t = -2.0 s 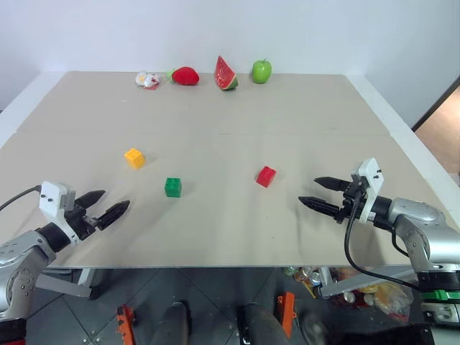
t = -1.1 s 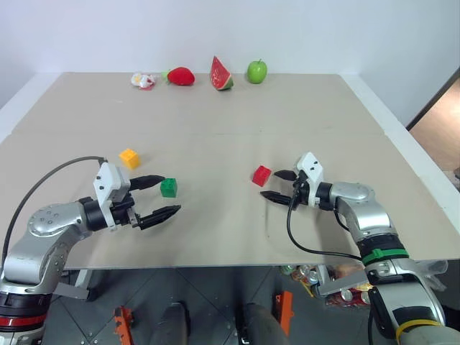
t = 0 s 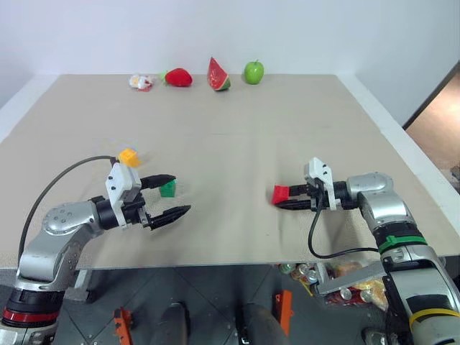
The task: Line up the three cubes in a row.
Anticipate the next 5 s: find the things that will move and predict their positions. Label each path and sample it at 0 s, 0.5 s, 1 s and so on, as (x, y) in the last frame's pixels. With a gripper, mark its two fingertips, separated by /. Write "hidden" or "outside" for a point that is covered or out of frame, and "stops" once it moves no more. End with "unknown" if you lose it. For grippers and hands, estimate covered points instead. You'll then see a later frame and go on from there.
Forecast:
red cube: (280, 196) (261, 200) (261, 202) (258, 202) (262, 202) stops
green cube: (167, 188) (164, 189) (163, 189) (160, 189) (164, 188) (164, 188) (164, 187) (165, 186) (170, 187) (177, 189) (184, 191)
yellow cube: (129, 158) (125, 160) (124, 161) (120, 162) (125, 160) stops
left gripper: (176, 177)/(191, 206) (177, 179)/(191, 208) (163, 180)/(179, 208) (134, 190)/(153, 211) (145, 188)/(163, 207) (154, 184)/(172, 201) (156, 179)/(174, 195) (159, 174)/(177, 190) (170, 177)/(183, 192) (183, 182)/(192, 196) (196, 187)/(200, 199)
right gripper: (277, 193)/(275, 205) (259, 195)/(256, 210) (263, 187)/(262, 210) (290, 160)/(291, 188) (249, 181)/(252, 213) (249, 180)/(249, 213) (249, 180)/(249, 212) (249, 179)/(249, 211) (255, 178)/(255, 210) (263, 177)/(263, 208) (271, 175)/(270, 207)

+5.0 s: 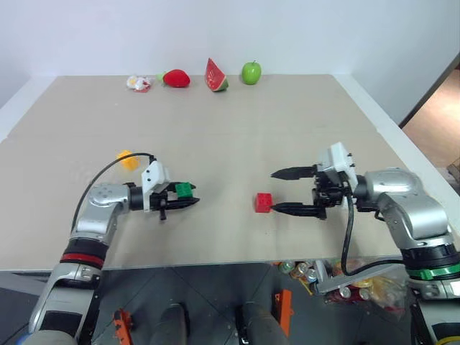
green cube: (184, 191) (211, 197) (225, 201) (228, 201) (223, 202) (218, 202) stops
yellow cube: (128, 160) (125, 160) (125, 160) (126, 160) (123, 161) (119, 162) (120, 161) (121, 160) (121, 160) (121, 160) (137, 166)
left gripper: (196, 187)/(200, 199) (224, 192)/(226, 205) (236, 198)/(238, 210) (237, 198)/(239, 212) (221, 197)/(223, 216) (205, 196)/(208, 221) (141, 186)/(155, 206) (109, 182)/(130, 191) (105, 164)/(128, 171) (117, 157)/(137, 164) (138, 164)/(147, 170)
right gripper: (271, 175)/(270, 207) (307, 144)/(298, 171) (303, 150)/(293, 176) (301, 151)/(290, 176) (298, 151)/(288, 176) (296, 150)/(287, 177) (272, 140)/(261, 168) (235, 145)/(225, 172) (229, 145)/(219, 173) (236, 144)/(224, 171) (248, 148)/(236, 175)

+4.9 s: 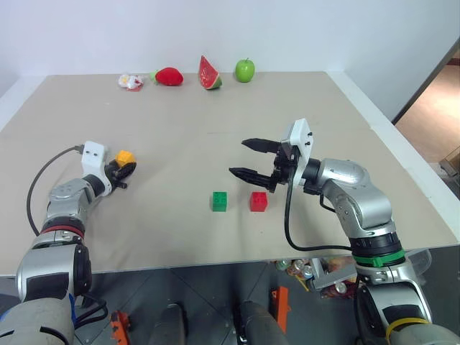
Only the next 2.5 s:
yellow cube: (126, 160) (180, 190) (182, 193) (183, 195) stops
left gripper: (126, 158)/(137, 163) (184, 188)/(188, 199) (186, 191)/(189, 203) (186, 192)/(190, 205) (187, 194)/(190, 207) (183, 191)/(186, 214)
right gripper: (241, 142)/(229, 169) (272, 172)/(267, 199) (280, 169)/(273, 196) (283, 168)/(275, 194) stops

